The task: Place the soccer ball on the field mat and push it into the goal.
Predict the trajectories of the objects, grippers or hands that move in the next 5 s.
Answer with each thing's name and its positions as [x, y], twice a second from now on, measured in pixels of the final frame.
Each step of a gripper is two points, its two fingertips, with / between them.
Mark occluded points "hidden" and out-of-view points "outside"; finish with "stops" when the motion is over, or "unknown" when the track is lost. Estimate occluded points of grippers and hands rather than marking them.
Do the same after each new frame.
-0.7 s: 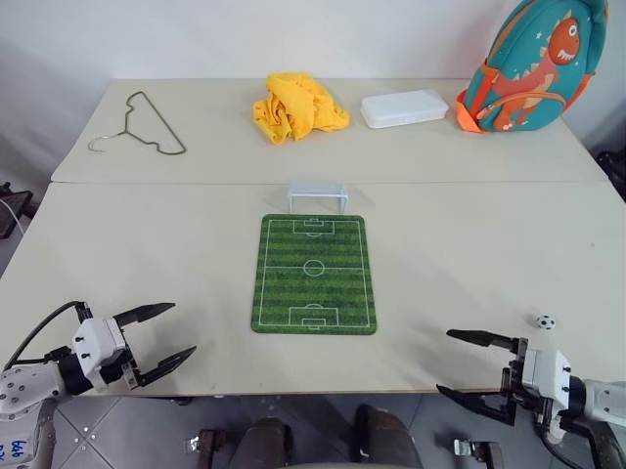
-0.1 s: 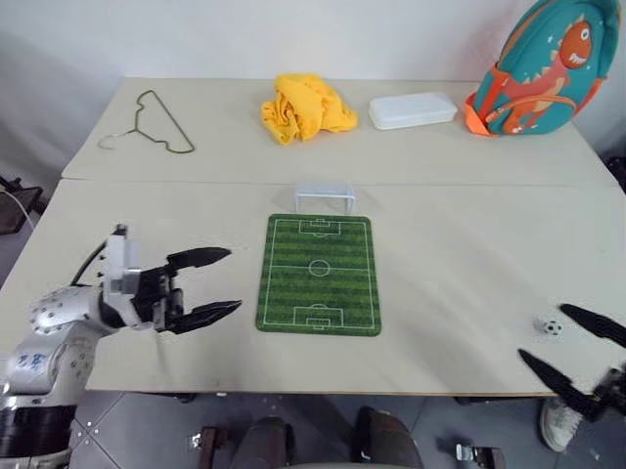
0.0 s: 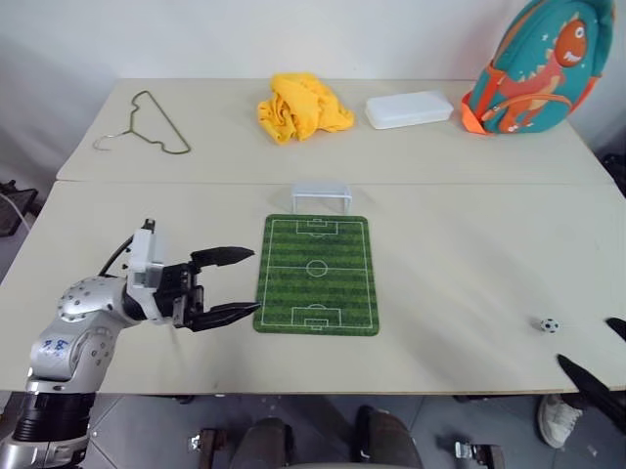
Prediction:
small soccer ball: [550, 325] [548, 324] [539, 316] [499, 289] [456, 261] [406, 237] [381, 228] [371, 262] [320, 304] [302, 315] [301, 317]
left gripper: [255, 252]/[261, 305] [257, 259]/[263, 312] [256, 264]/[263, 318] [244, 267]/[253, 318] [233, 269]/[245, 317] [230, 266]/[244, 313] [229, 260]/[245, 307] [231, 268]/[242, 318] [223, 303]/[233, 351] stops
right gripper: [605, 320]/[557, 355] [583, 309]/[543, 335] [560, 307]/[529, 326] [531, 289]/[515, 301] [491, 263]/[483, 273] [417, 226]/[402, 244] [383, 221]/[375, 233] [371, 253]/[367, 271] [318, 295]/[317, 313] [299, 304]/[299, 322] [297, 295]/[299, 324]

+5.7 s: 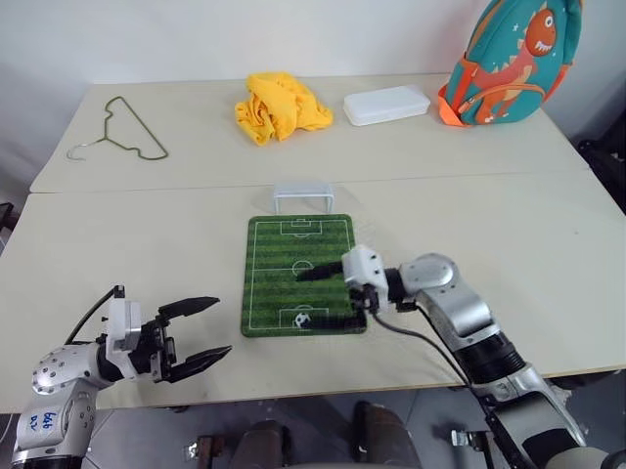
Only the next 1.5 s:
small soccer ball: [302, 320] [303, 319] [302, 317] [301, 299]
right gripper: [295, 278]/[301, 325] [302, 287]/[306, 322] [294, 310]/[295, 327] [290, 308]/[290, 313]

